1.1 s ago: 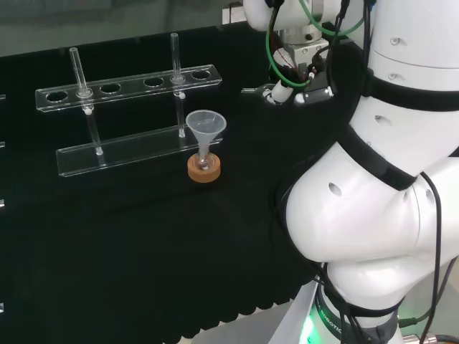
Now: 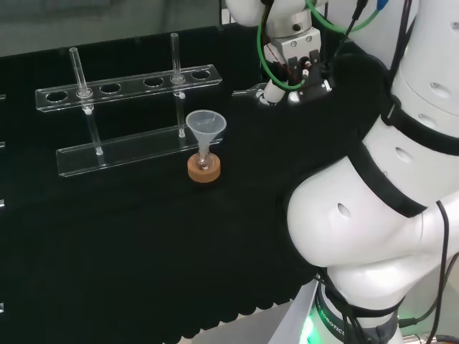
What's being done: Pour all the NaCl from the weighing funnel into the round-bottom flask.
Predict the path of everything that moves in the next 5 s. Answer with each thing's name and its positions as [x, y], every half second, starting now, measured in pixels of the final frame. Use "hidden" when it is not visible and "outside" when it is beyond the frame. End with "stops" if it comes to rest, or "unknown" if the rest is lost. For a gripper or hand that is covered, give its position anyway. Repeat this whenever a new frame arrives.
clear glass weighing funnel: [257, 91] [246, 94] [239, 100] [235, 104] [231, 106] [230, 106] [230, 105] [226, 105] [219, 107] [214, 108] [218, 109]
robot's hand: [271, 104] [261, 106] [255, 112] [251, 112] [247, 112] [247, 112] [247, 110] [247, 106] [243, 103] [235, 103] [243, 103]

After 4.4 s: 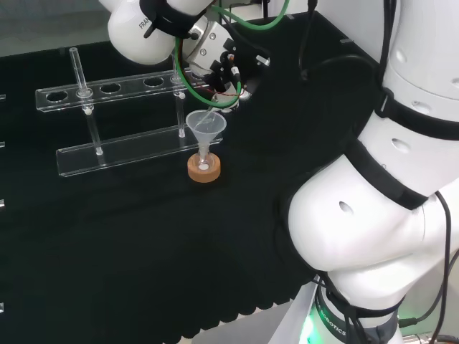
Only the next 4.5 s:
clear glass weighing funnel: [213, 108] [217, 109] [221, 110] [224, 110] [223, 111] [223, 111] [223, 102] [223, 95] [226, 93] [223, 87]
robot's hand: [233, 103] [243, 103] [243, 102] [242, 101] [241, 100] [241, 98] [240, 97] [241, 96] [246, 97] [244, 93]

